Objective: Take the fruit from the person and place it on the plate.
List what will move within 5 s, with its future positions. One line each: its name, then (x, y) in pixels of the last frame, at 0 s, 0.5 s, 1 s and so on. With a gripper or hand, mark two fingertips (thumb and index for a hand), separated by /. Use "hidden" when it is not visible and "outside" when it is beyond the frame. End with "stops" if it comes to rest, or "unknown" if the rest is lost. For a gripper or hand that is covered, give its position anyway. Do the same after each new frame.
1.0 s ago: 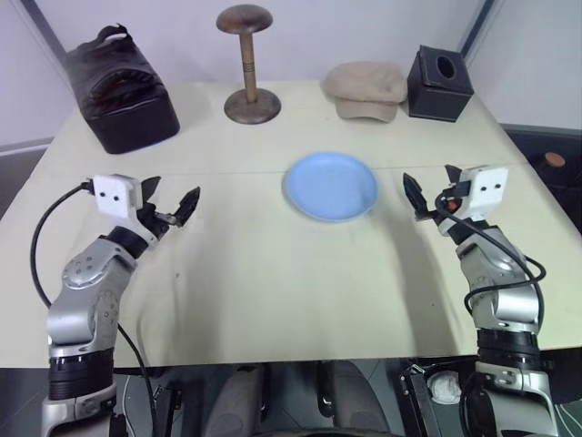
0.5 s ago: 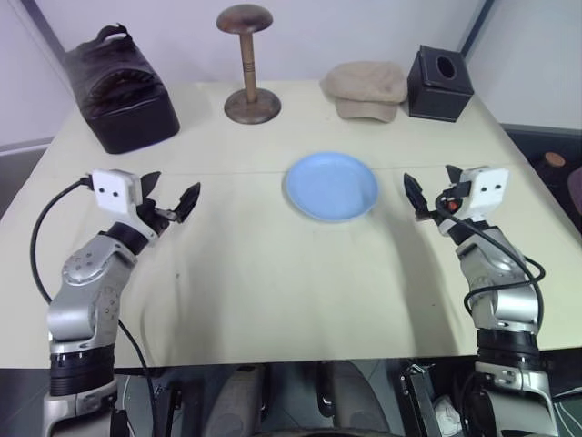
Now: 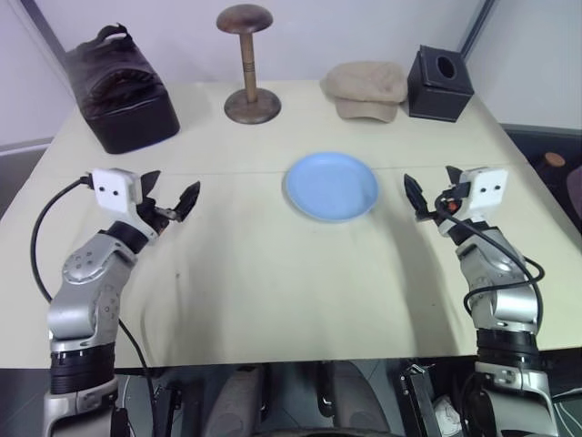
yellow banana: hidden hidden hidden hidden (232, 124) (230, 122) (232, 122) (238, 116) (246, 106) (277, 133) (309, 160)
left gripper: (161, 170)/(200, 181) (161, 170)/(200, 181) (161, 171)/(200, 182) (161, 173)/(199, 183) (159, 174)/(198, 184) (168, 158)/(205, 174) (193, 137)/(224, 159) (217, 123)/(241, 145) (238, 117)/(255, 134) (272, 136)/(285, 148) (305, 156)/(316, 163)
right gripper: (405, 174)/(446, 166) (404, 174)/(446, 166) (402, 176)/(443, 168) (402, 175)/(443, 167) (401, 176)/(442, 167) (385, 184)/(420, 171) (364, 195)/(392, 176) (359, 200)/(388, 180) (363, 199)/(393, 181) (366, 201)/(398, 184) (369, 202)/(403, 186)
human hand: outside outside outside outside (258, 79)/(254, 72) (256, 79)/(252, 71) (257, 79)/(253, 71) (270, 72)/(266, 65) (288, 62)/(286, 55) outside outside

